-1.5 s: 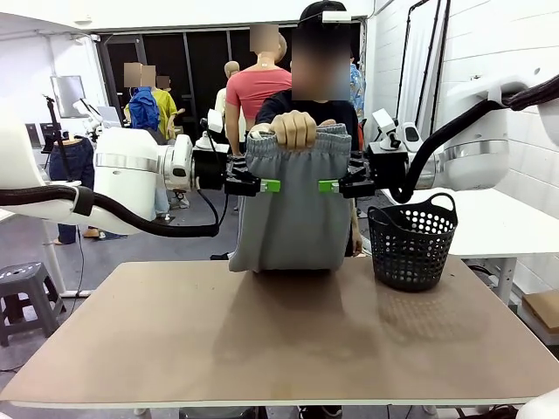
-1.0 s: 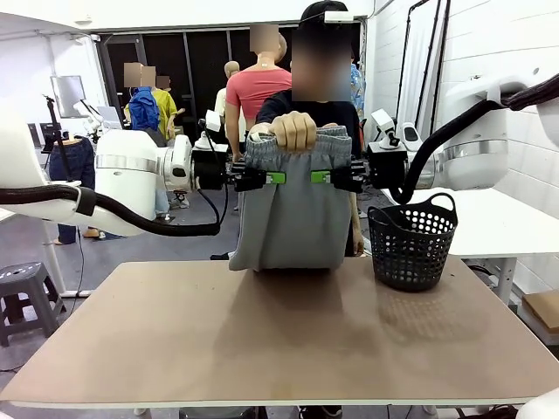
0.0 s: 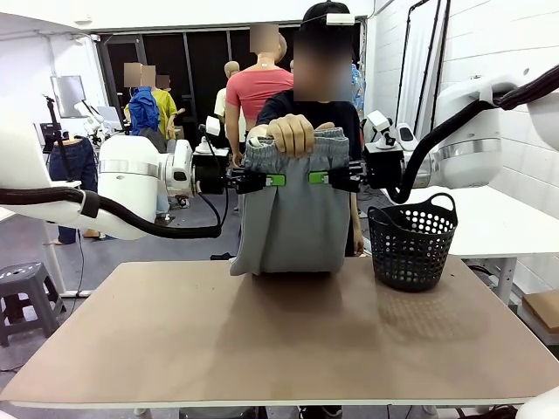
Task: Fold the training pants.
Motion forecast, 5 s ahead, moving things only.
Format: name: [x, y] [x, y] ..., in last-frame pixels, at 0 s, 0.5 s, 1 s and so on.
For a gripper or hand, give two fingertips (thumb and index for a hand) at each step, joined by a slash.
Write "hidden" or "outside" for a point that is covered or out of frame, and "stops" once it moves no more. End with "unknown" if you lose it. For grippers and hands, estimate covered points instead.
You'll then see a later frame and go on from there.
hand on the left: [331, 126]/[309, 151] [307, 172]/[291, 191] [282, 218]/[274, 232] [271, 241]/[265, 252] [267, 248]/[262, 259] [259, 251]/[256, 261] [259, 251]/[256, 261] [259, 251]/[256, 261] [260, 251]/[258, 260] [260, 247]/[258, 257] [259, 241]/[258, 251]
hand on the right: [355, 250]/[359, 256] [356, 250]/[361, 256] [358, 250]/[363, 256] [351, 249]/[353, 256] [339, 247]/[335, 258] [329, 250]/[326, 259] [325, 251]/[322, 260] [324, 251]/[321, 260] [324, 249]/[321, 259] [324, 244]/[322, 253] [325, 236]/[322, 245]

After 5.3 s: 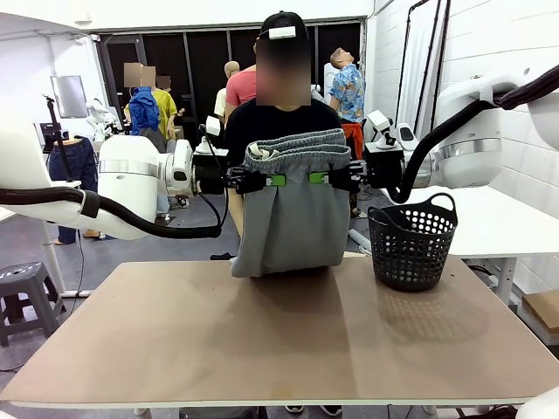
gray training pants: [293, 206] [293, 212] [293, 216] [293, 216] [293, 216] [293, 216] [293, 218] [293, 220] [293, 221] [293, 225] [293, 228]
hand on the left: [259, 238]/[259, 249] [262, 216]/[263, 227] [263, 200]/[265, 209] [263, 192]/[265, 202] [263, 189]/[265, 198] [263, 184]/[265, 194] [261, 168]/[259, 178] [258, 152]/[254, 163] [253, 138]/[244, 139] [251, 136]/[240, 129] [249, 140]/[239, 129]
hand on the right: [325, 233]/[322, 243] [326, 214]/[323, 223] [327, 199]/[324, 209] [328, 192]/[325, 202] [329, 188]/[327, 197] [331, 182]/[329, 191] [335, 167]/[336, 177] [340, 153]/[344, 163] [332, 134]/[341, 132] [327, 129]/[341, 124] [323, 134]/[335, 148]

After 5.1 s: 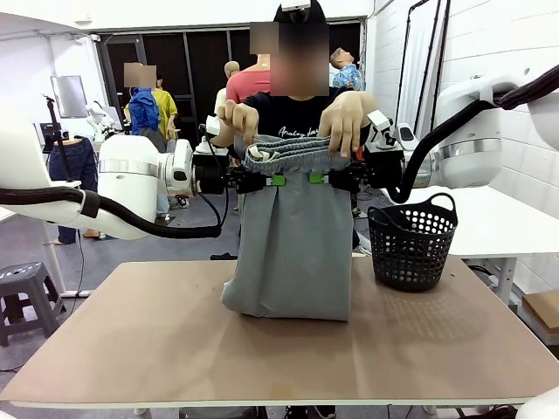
hand on the left: [249, 141]/[239, 129] [276, 134]/[266, 130] [304, 127]/[292, 132] [307, 136]/[301, 144] [310, 144]/[308, 154] stops
hand on the right: [322, 135]/[333, 154] [321, 139]/[325, 156] [320, 142]/[317, 158] [319, 143]/[316, 157] [321, 150]/[318, 163] [333, 187]/[331, 198] [344, 223]/[345, 233] [354, 246]/[357, 254] [360, 248]/[365, 255] stops

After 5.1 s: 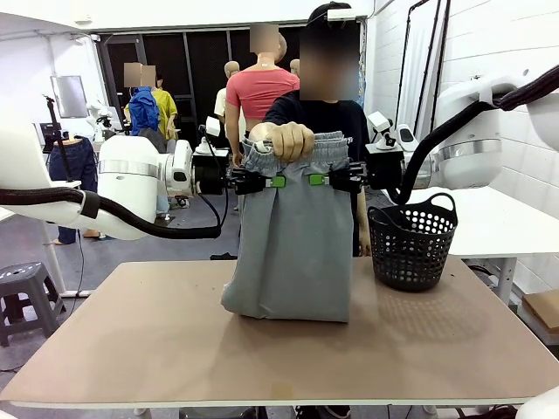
robot's left gripper: [285, 180]/[285, 179] [284, 184]/[283, 176] [278, 185]/[278, 171] [278, 185]/[277, 172] [271, 190]/[269, 178] [264, 191]/[260, 179] [258, 198]/[253, 187] [257, 199]/[250, 187] [255, 196]/[247, 184] [250, 192]/[238, 177] [258, 198]/[250, 183]
robot's right gripper: [309, 177]/[309, 179] [310, 174]/[311, 182] [314, 170]/[318, 184] [316, 170]/[319, 184] [323, 171]/[324, 183] [329, 179]/[330, 191] [335, 183]/[334, 195] [335, 186]/[334, 198] [331, 188]/[331, 199] [330, 188]/[330, 199] [325, 186]/[328, 195]

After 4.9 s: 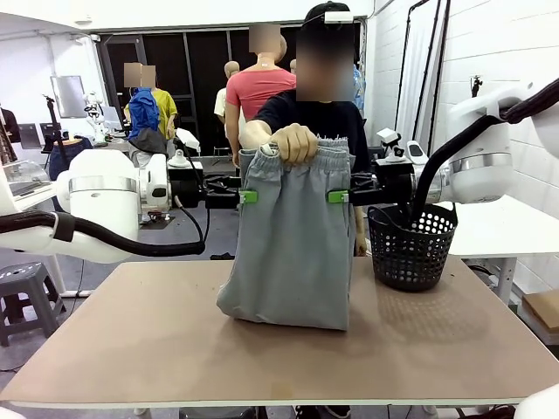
hand on the left: [314, 146]/[311, 158] [314, 147]/[310, 159] [315, 148]/[312, 159] [314, 147]/[310, 158] [313, 151]/[309, 162] [310, 147]/[306, 159] [311, 150]/[307, 162] [312, 151]/[308, 163] [312, 152]/[308, 164] [313, 155]/[308, 167] [310, 169]/[304, 181]
robot's left gripper: [257, 196]/[247, 181] [262, 196]/[257, 181] [266, 194]/[262, 179] [266, 198]/[263, 182] [273, 197]/[271, 181] [273, 205]/[270, 189] [277, 193]/[270, 180] [281, 195]/[276, 185] [282, 192]/[280, 188] [282, 193]/[282, 192] [282, 194]/[281, 193]
robot's right gripper: [326, 186]/[328, 196] [315, 188]/[321, 197] [309, 190]/[317, 199] [311, 187]/[320, 196] [308, 189]/[311, 200] [307, 181]/[306, 190] [307, 190]/[307, 199] [305, 192]/[304, 198] [303, 193]/[303, 194] [303, 198]/[303, 199] [304, 199]/[305, 200]

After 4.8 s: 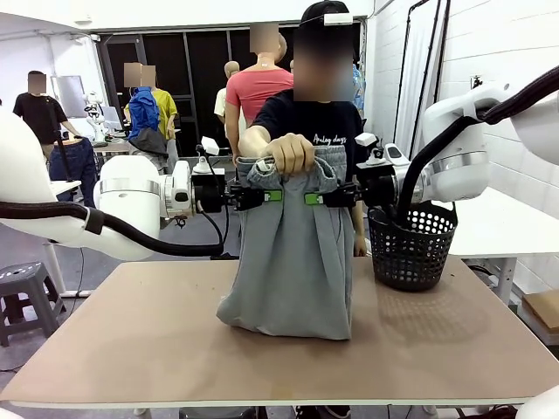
black perforated basket: [411, 244] [411, 244] [411, 244] [411, 244] [411, 244] [411, 244] [411, 244] [411, 244] [411, 244] [406, 241] [386, 228]
hand on the left: [314, 157]/[308, 169] [303, 187]/[299, 199] [292, 216]/[289, 229] [281, 245]/[279, 258] [282, 246]/[280, 259] [284, 246]/[282, 259] [285, 246]/[283, 259] [284, 245]/[284, 258] [290, 240]/[292, 253] [303, 232]/[307, 244] [332, 213]/[336, 223]
hand on the right: [355, 250]/[360, 257] [357, 250]/[362, 257] [359, 250]/[363, 257] [361, 250]/[365, 258] [362, 250]/[367, 258] [363, 249]/[368, 257] [361, 249]/[365, 256] [369, 235]/[375, 244] [372, 220]/[378, 228] [368, 205]/[376, 212] [353, 187]/[361, 195]

